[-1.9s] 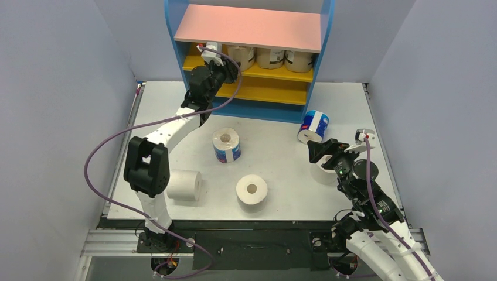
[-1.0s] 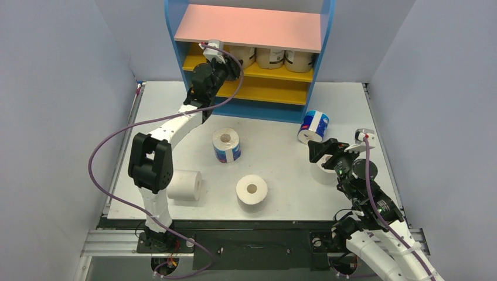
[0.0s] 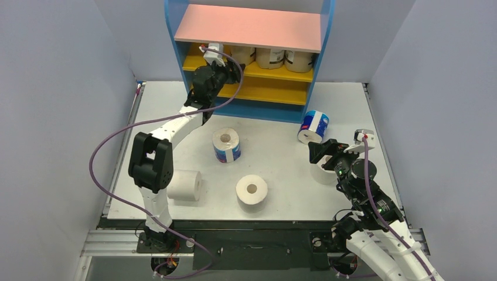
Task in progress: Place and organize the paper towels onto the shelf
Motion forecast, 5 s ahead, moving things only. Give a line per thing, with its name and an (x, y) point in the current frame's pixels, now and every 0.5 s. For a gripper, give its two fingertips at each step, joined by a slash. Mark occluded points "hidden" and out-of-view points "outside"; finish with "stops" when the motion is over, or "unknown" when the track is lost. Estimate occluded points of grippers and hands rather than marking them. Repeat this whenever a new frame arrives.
blue and white wrapped roll: (227, 145) (227, 145) (227, 145) (227, 145) (227, 145) (227, 145) (228, 145) (232, 148) (238, 151) stops
robot's left gripper: (232, 63)/(243, 64) (210, 64)/(228, 64) (193, 121)/(216, 113) (191, 148)/(211, 138) (200, 155)/(218, 145) (207, 148)/(225, 137) (208, 147)/(227, 137) (218, 149)/(234, 141) (215, 149)/(234, 140) (207, 150)/(225, 140) (207, 153)/(225, 143)
robot's right gripper: (309, 142)/(330, 145) (308, 140)/(328, 145) (302, 144)/(321, 152) (292, 152)/(311, 157) (291, 150)/(310, 155) (289, 149)/(307, 154) (290, 151)/(308, 156) (280, 156)/(298, 158) (255, 172)/(275, 166) (256, 188)/(276, 179) (255, 188)/(273, 179)

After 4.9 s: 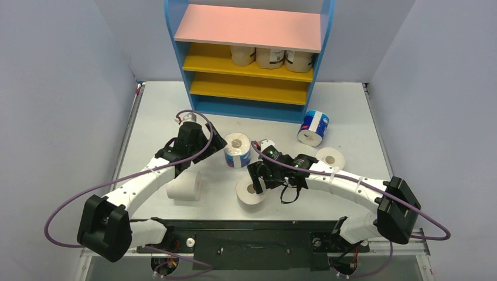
white paper towel roll: (252, 193) (252, 193) (261, 185) (265, 182) (265, 182) (265, 182) (271, 161) (281, 118) (286, 80) (294, 60) (301, 48)
robot's left gripper: (207, 153)/(225, 143) (207, 154)/(226, 144) (207, 154)/(225, 143) (209, 157)/(226, 146) (211, 156)/(228, 145) (211, 158)/(228, 147) (211, 158)/(228, 147) (211, 153)/(228, 142) (213, 126)/(230, 115) (213, 92)/(229, 85) (233, 61)/(252, 67)
robot's right gripper: (255, 188)/(274, 179) (256, 187)/(269, 181) (279, 163)/(289, 162) (270, 168)/(289, 164) (267, 177)/(283, 172) (269, 177)/(278, 174) (282, 168)/(290, 166) (292, 116)/(302, 116) (296, 75)/(306, 76) (307, 57)/(317, 60) (313, 47)/(322, 52)

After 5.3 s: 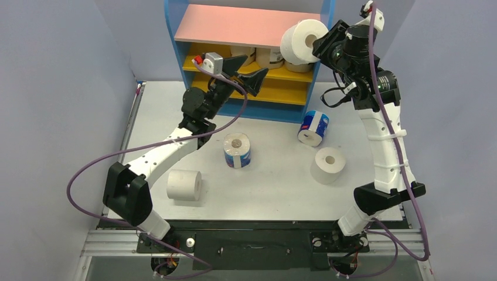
white paper towel roll: (304, 42) (307, 35) (307, 30) stops
robot's left gripper: (246, 56)/(266, 67) (250, 58)/(271, 69) (259, 54)/(281, 66) (276, 43)/(299, 58) (283, 37)/(306, 53) (286, 34)/(309, 49) (287, 32)/(311, 46) (288, 32)/(312, 46) (283, 34)/(306, 46) (279, 25)/(304, 35) (279, 33)/(302, 42)
robot's right gripper: (316, 43)/(325, 48) (317, 36)/(325, 42) (318, 32)/(326, 38) (321, 31)/(329, 37) (320, 32)/(328, 38) (320, 31)/(328, 38) (319, 23)/(330, 33) (320, 19)/(331, 31) (343, 41)/(353, 53) (322, 109)/(334, 115) (310, 150)/(323, 150)

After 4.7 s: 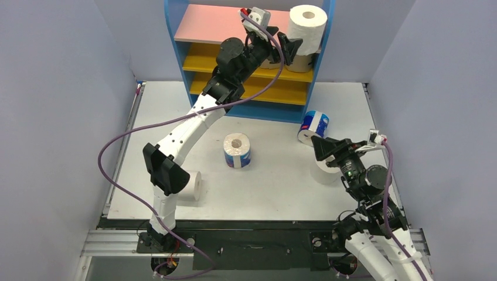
robot's left gripper: (278, 29)/(301, 39) (280, 31)/(303, 41) (282, 34)/(304, 44) (283, 33)/(306, 43) (285, 27)/(308, 36) (285, 24)/(307, 31) (269, 35)/(293, 42) (172, 56)/(198, 50) (150, 74)/(170, 61) (152, 66)/(170, 55) (160, 63)/(178, 55)
robot's right gripper: (313, 136)/(325, 137) (310, 155)/(323, 154) (311, 158)/(324, 158) (311, 159)/(324, 159) (312, 158)/(326, 159) (313, 159)/(326, 160) (312, 158)/(326, 159) (315, 135)/(329, 141) (311, 95)/(326, 102) (313, 79)/(329, 86) (311, 72)/(322, 77)

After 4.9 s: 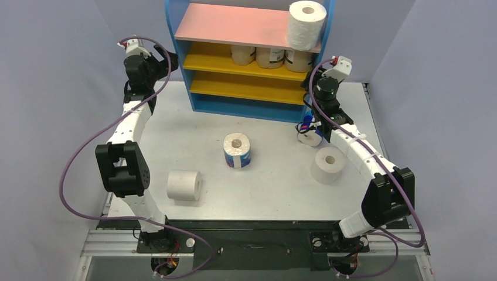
white paper towel roll: (306, 26) (306, 25) (306, 25) (305, 25) (306, 25) (307, 26) (307, 26) (307, 26) (307, 33) (308, 40) (308, 50)
dark blue wrapped roll: (313, 128) (313, 128) (313, 128) (313, 128) (313, 128) (313, 128) (313, 128) (313, 128) (317, 129) (320, 130) (329, 133)
blue shelf with pink and yellow boards: (250, 57) (250, 56) (250, 56) (249, 56) (249, 57) (249, 58) (249, 58) (249, 59) (249, 63) (248, 68) (247, 75)
brown wrapped roll: (243, 51) (243, 50) (243, 50) (243, 50) (243, 52) (243, 53) (243, 53) (243, 54) (242, 60) (242, 66) (240, 75)
robot's left gripper: (160, 64)/(177, 55) (167, 56)/(186, 50) (178, 53)/(190, 51) (181, 51)/(183, 51) (180, 54)/(183, 53) (180, 57)/(183, 57) (180, 58)/(183, 57) (180, 58)/(183, 58) (178, 62)/(181, 62) (176, 70)/(179, 69) (173, 78)/(176, 78)
robot's right gripper: (310, 73)/(323, 78) (315, 72)/(327, 77) (317, 76)/(329, 81) (321, 76)/(334, 82) (321, 84)/(337, 91) (315, 90)/(329, 94) (307, 92)/(319, 94) (310, 90)/(313, 91) (309, 93)/(312, 93) (310, 104)/(314, 104) (310, 114)/(314, 114)

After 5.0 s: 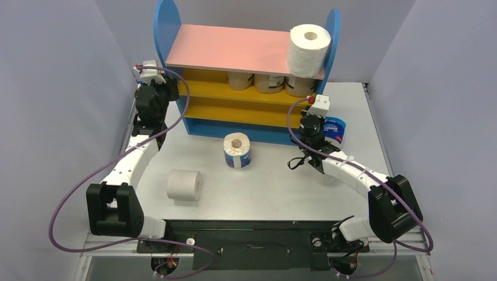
robot's left gripper: (172, 79)/(176, 79) (168, 84)/(174, 83) (149, 87)/(173, 78) (225, 85)/(248, 95) (259, 56)/(282, 72) (277, 46)/(296, 62) (283, 43)/(303, 60) (283, 37)/(304, 52) (284, 37)/(305, 51) (251, 52)/(275, 64) (209, 124)/(232, 121)
robot's right gripper: (310, 115)/(314, 115) (310, 119)/(314, 120) (306, 115)/(324, 119) (300, 150)/(314, 153) (294, 161)/(306, 161) (296, 161)/(309, 162) (298, 162)/(311, 163) (300, 162)/(312, 163) (301, 163)/(314, 164) (301, 164)/(315, 165) (303, 159)/(318, 162)

